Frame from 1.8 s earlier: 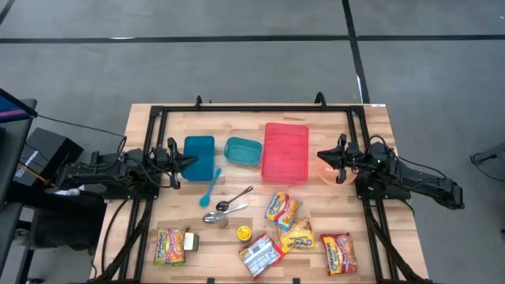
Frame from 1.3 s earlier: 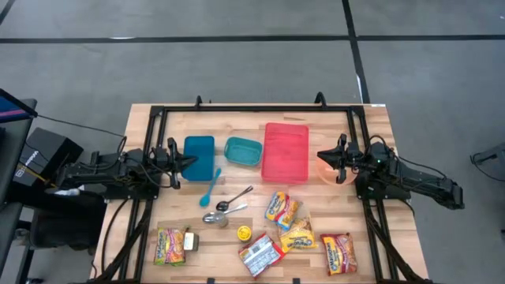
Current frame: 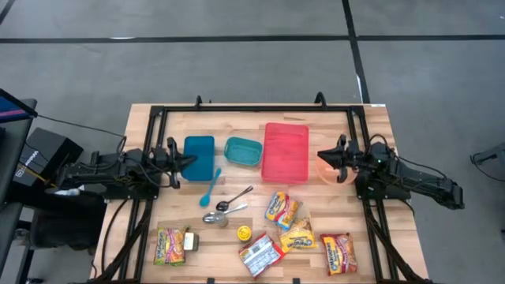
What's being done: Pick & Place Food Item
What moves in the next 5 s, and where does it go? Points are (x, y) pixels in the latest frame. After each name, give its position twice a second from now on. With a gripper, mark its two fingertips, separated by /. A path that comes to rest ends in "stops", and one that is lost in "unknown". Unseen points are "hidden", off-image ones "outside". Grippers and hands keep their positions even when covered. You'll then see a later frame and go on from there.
robot's left gripper: (198, 157)/(198, 157) (188, 148)/(188, 148) (196, 152)/(196, 152) (202, 157)/(202, 157) (207, 168)/(207, 168) (220, 184)/(220, 184) (223, 191)/(223, 191) stops
robot's right gripper: (317, 154)/(317, 153) (322, 151)/(322, 150) (321, 151)/(321, 151) (309, 161)/(309, 161) (305, 167)/(305, 167) (306, 169)/(306, 169) (305, 183)/(305, 183) (293, 191)/(293, 191) (280, 205)/(280, 205) (272, 215)/(272, 215) (269, 226)/(269, 226)

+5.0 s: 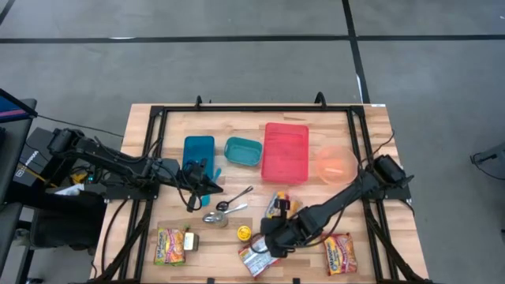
robot's right gripper: (269, 226)/(269, 226) (270, 228)/(271, 220) (268, 226)/(268, 220) (270, 221)/(271, 215) (269, 220)/(270, 215) (269, 217)/(269, 214) (273, 214)/(273, 214) (273, 212)/(273, 212) (285, 217)/(285, 217) (281, 225)/(283, 216) (276, 222)/(279, 212)

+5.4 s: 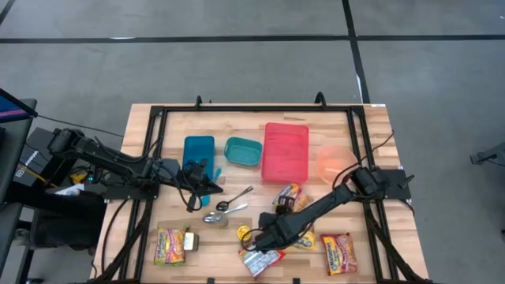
robot's right gripper: (279, 221)/(281, 212) (288, 212)/(290, 204) (296, 203)/(299, 194) (295, 203)/(298, 194) (278, 225)/(279, 215) (265, 241)/(264, 230) (261, 224)/(261, 214) (270, 211)/(271, 202) (291, 203)/(294, 195) (306, 199)/(311, 194) (310, 202)/(314, 197)

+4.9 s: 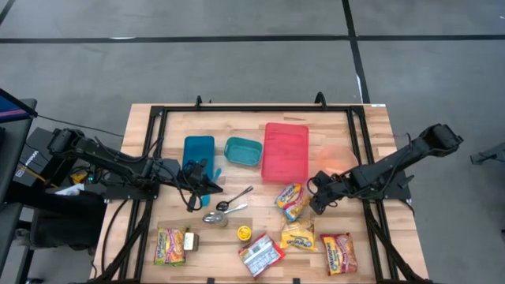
translucent orange bowl: (338, 166) (340, 167) (341, 168) (339, 170) (338, 172) (337, 171) (336, 164) (336, 155) (336, 148) stops
robot's right gripper: (311, 201)/(315, 195) (307, 204)/(310, 199) (307, 205)/(310, 199) (313, 205)/(316, 199) (332, 212)/(332, 212) (340, 198)/(340, 198) (336, 187)/(336, 187) (334, 171)/(334, 171) (331, 166)/(331, 166) (319, 188)/(320, 188) (311, 199)/(315, 195)

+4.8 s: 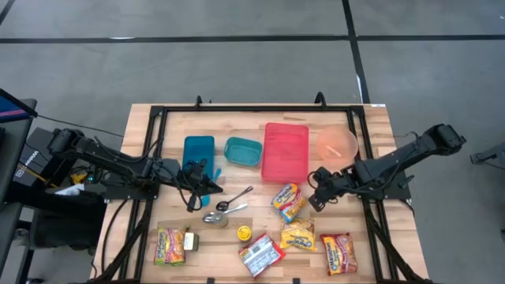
blue and orange ramen packet: (290, 203) (290, 203) (290, 203) (290, 203) (289, 202) (289, 202) (289, 202) (286, 204) (282, 204) (281, 203) (275, 204)
robot's right gripper: (312, 197)/(313, 196) (308, 202)/(314, 196) (306, 204)/(312, 197) (306, 205)/(310, 196) (303, 207)/(307, 196) (304, 203)/(306, 197) (305, 202)/(306, 199) (302, 203)/(302, 201) (297, 204)/(298, 202) (294, 202)/(294, 201) (289, 203)/(289, 202)

